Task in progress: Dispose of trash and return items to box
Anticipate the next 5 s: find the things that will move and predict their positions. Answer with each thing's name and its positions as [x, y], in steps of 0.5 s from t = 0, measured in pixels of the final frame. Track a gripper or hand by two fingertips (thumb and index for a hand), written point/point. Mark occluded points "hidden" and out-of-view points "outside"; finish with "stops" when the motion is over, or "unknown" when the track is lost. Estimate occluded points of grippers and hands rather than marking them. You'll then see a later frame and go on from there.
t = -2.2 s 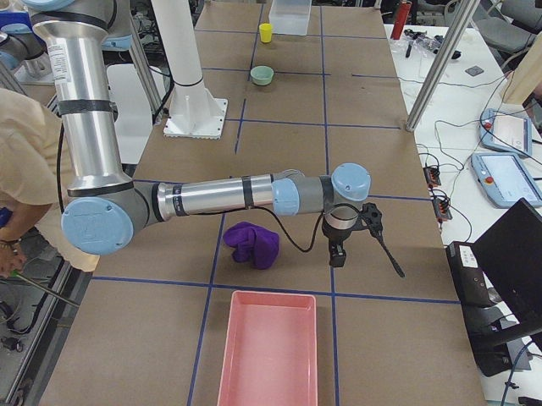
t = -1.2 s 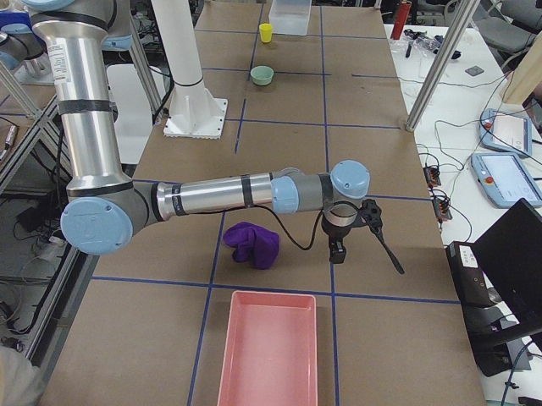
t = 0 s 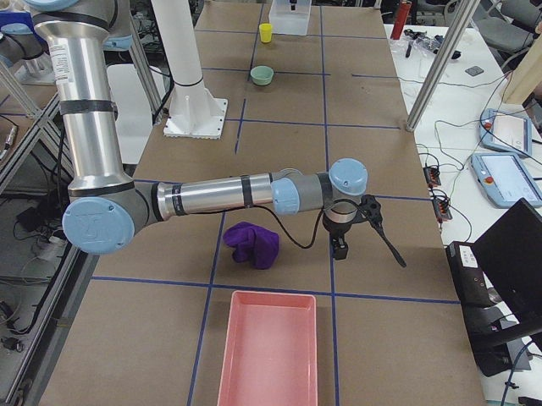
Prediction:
robot's left gripper: [294, 8]/[292, 14] [278, 15]/[278, 22] [271, 22]/[272, 28] [266, 29]/[268, 35] [264, 31]/[266, 37] [266, 34]/[267, 40] [266, 36]/[268, 42] [267, 40]/[268, 42] [270, 39]/[270, 40] [280, 27]/[280, 28] outside
robot's right gripper: [329, 229]/[336, 256] [327, 227]/[335, 253] [326, 226]/[334, 252] [326, 226]/[334, 251] [325, 226]/[334, 251] [325, 226]/[333, 252] [325, 227]/[333, 252] [324, 227]/[332, 252] [324, 225]/[332, 250] [324, 216]/[329, 240] [322, 207]/[324, 230]

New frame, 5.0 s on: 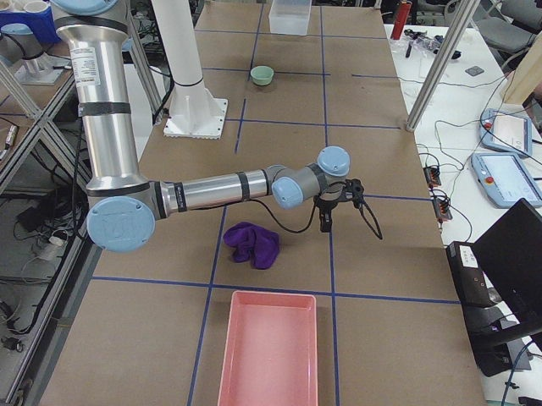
yellow cup: hidden hidden [301, 5] [296, 12] [290, 13] [287, 13] stops
robot's left gripper: outside outside [299, 13]/[299, 13] [293, 24]/[293, 25] [289, 24]/[289, 25] [283, 23]/[283, 24] [286, 18]/[284, 23] outside/[293, 1] outside outside/[307, 3] [303, 20]/[302, 26]
robot's right gripper: [321, 206]/[324, 230] [319, 204]/[321, 227] [318, 204]/[320, 227] [317, 204]/[320, 227] [317, 205]/[319, 227] [317, 205]/[319, 228] [317, 206]/[318, 229] [317, 207]/[319, 230] [307, 211]/[307, 234] [270, 217]/[268, 239] [256, 224]/[252, 246]

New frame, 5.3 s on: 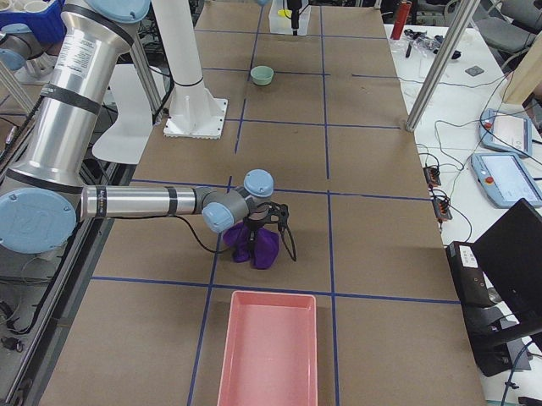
pale green bowl: [262, 75] [262, 75] [262, 75] [262, 75] [272, 64] [286, 49] [301, 24] [311, 6] hidden hidden hidden
purple cloth: [252, 244] [255, 241] [263, 237] [281, 230] [285, 251] [284, 282] [267, 331] [253, 370] [258, 378] [258, 374] [258, 370]
human hand on the left: outside outside outside [21, 343]/[17, 359] [37, 323]/[37, 337] [59, 297]/[64, 305] [67, 273]/[64, 281] [64, 261]/[53, 271] outside outside outside
human hand on the right: outside outside outside outside outside outside outside [102, 211]/[95, 223] [107, 158]/[104, 170] [114, 153]/[111, 164] [120, 149]/[117, 159]
robot's left gripper: [297, 32]/[295, 38] [282, 49]/[280, 55] [267, 64]/[266, 71] [263, 72]/[262, 78] [263, 75]/[263, 75] [278, 59]/[278, 59] [307, 22]/[307, 22] outside outside outside outside
robot's right gripper: [254, 226]/[251, 248] [254, 234]/[253, 242] [265, 225]/[265, 226] [283, 216]/[283, 217] [294, 219]/[294, 221] [295, 249]/[295, 250] [266, 321]/[266, 323] [252, 362]/[252, 364] [262, 350]/[262, 366] [301, 307]/[305, 344] [323, 250]/[328, 282]

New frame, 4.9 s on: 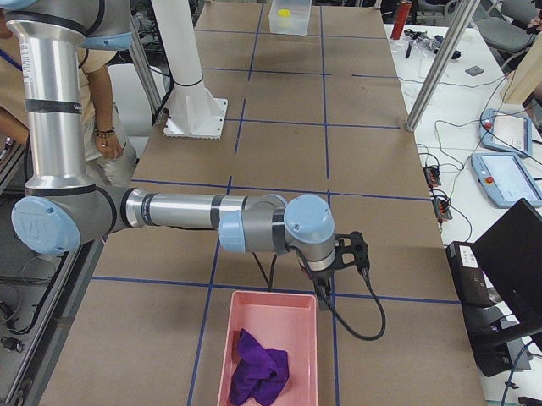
human hand on the left: outside outside outside [114, 167]/[109, 174] [115, 159]/[111, 167] [114, 155]/[110, 163] [115, 152]/[112, 159] stops
human hand on the right: [120, 149]/[117, 158] [118, 151]/[117, 161] [116, 153]/[117, 164] [113, 155]/[118, 167] [114, 147]/[118, 161] [116, 145]/[119, 159] [115, 144]/[119, 157] [115, 144]/[119, 158] [122, 137]/[126, 149] [132, 125]/[136, 135] [140, 116]/[144, 124]
robot's left gripper: outside outside outside outside outside outside [312, 2]/[307, 8] outside/[309, 3] outside stops
robot's right gripper: [322, 259]/[327, 292] [324, 237]/[328, 269] [324, 235]/[328, 267] [323, 235]/[328, 266] [323, 230]/[327, 260] [326, 215]/[329, 242] [324, 215]/[327, 242] [321, 228]/[325, 255] [319, 233]/[324, 261] stops

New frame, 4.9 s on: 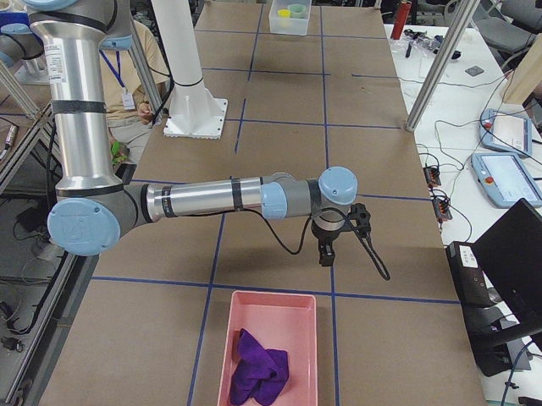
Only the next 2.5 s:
human hand on the right: [141, 116]/[145, 124] [139, 117]/[143, 125] [137, 119]/[141, 127] [133, 123]/[137, 131] [126, 134]/[127, 143] [119, 144]/[119, 154]
robot's right gripper: [318, 235]/[323, 262] [313, 241]/[317, 269] [313, 242]/[316, 270] [311, 239]/[314, 268] [310, 241]/[313, 269] [310, 245]/[312, 273]

